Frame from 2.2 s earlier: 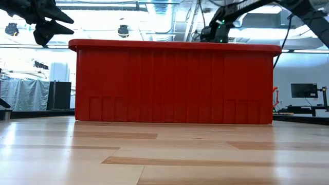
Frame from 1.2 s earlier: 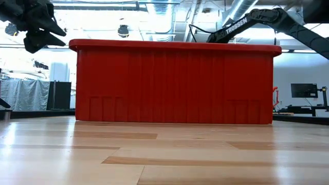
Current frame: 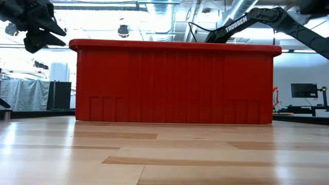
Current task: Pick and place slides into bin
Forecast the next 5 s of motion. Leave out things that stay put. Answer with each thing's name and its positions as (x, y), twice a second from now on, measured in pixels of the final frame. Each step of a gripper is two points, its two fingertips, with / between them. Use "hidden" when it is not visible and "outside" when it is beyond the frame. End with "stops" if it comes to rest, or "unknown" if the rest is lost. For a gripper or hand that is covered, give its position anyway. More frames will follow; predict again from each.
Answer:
robot's left gripper: (65, 45)/(65, 37) (65, 45)/(65, 37) (65, 45)/(65, 37) (65, 45)/(65, 37) (65, 45)/(65, 37) (65, 46)/(65, 38) (65, 47)/(65, 39) (65, 49)/(66, 41) (69, 47)/(72, 42) (80, 23)/(82, 16) (106, 18)/(107, 13)
robot's right gripper: (211, 94)/(211, 94) (204, 79)/(203, 79) (196, 61)/(196, 60) (179, 48)/(180, 47) (173, 26)/(173, 28) (166, 4)/(166, 7) outside outside outside (233, 4)/(232, 7) (233, 10)/(232, 13)

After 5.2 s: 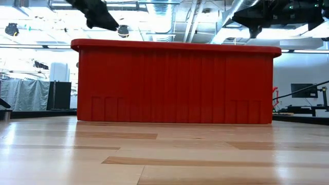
robot's left gripper: (116, 29)/(117, 26) (133, 39)/(134, 39) (139, 61)/(139, 60) (140, 63)/(139, 63) (139, 64)/(139, 63) (137, 64)/(138, 64) (130, 67)/(131, 67) (131, 74)/(130, 74) (130, 82)/(130, 82) (133, 81)/(133, 81) (137, 81)/(136, 81)
robot's right gripper: (233, 15)/(232, 18) (233, 18)/(232, 21) (233, 19)/(232, 22) (233, 20)/(232, 23) (234, 23)/(232, 26) (234, 24)/(232, 27) (234, 25)/(233, 28) (235, 29)/(233, 32) (235, 31)/(234, 34) stops

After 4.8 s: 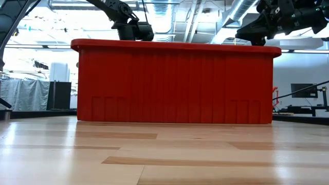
robot's left gripper: (136, 81)/(136, 81) (135, 80)/(135, 81) (137, 79)/(138, 79) (121, 80)/(124, 79) (118, 80)/(121, 79) (118, 94)/(120, 93) (126, 93)/(125, 94) (130, 85)/(129, 87) (128, 82)/(128, 82) (130, 78)/(130, 78) (134, 84)/(134, 84)
robot's right gripper: (236, 32)/(234, 35) (236, 33)/(234, 35) (235, 30)/(233, 33) (233, 37)/(232, 39) (234, 41)/(234, 42) (234, 42)/(234, 43) (234, 42)/(234, 43) (234, 42)/(234, 43) (234, 42)/(234, 43) (234, 42)/(234, 43) (236, 45)/(235, 46)

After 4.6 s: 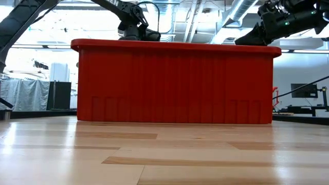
robot's left gripper: (131, 78)/(131, 78) (134, 84)/(134, 84) (130, 90)/(130, 90) (113, 90)/(113, 90) (137, 92)/(137, 92) (124, 103)/(124, 103) (118, 95)/(118, 95) (152, 82)/(152, 82) (158, 90)/(158, 90) (153, 95)/(153, 95) (138, 94)/(138, 94)
robot's right gripper: (234, 42)/(234, 43) (237, 46)/(237, 47) (241, 45)/(241, 45) stops

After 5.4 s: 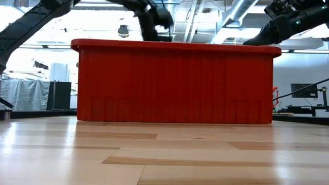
robot's left gripper: (154, 70)/(154, 70) (150, 16)/(150, 16) (132, 10)/(132, 10) (108, 12)/(108, 12) (96, 28)/(96, 28) (79, 25)/(79, 25) (80, 23)/(80, 23) (81, 39)/(81, 39) (78, 45)/(78, 45) (73, 54)/(73, 54) (76, 55)/(76, 55)
robot's right gripper: (243, 44)/(242, 45) (249, 16)/(249, 17) outside/(271, 1) (284, 2)/(282, 6) (288, 7)/(287, 11) (289, 6)/(287, 10) outside outside outside (315, 10)/(308, 18) (303, 25)/(298, 31)

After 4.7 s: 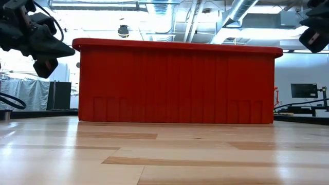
robot's right gripper: (308, 14)/(302, 21) (306, 31)/(302, 37) stops

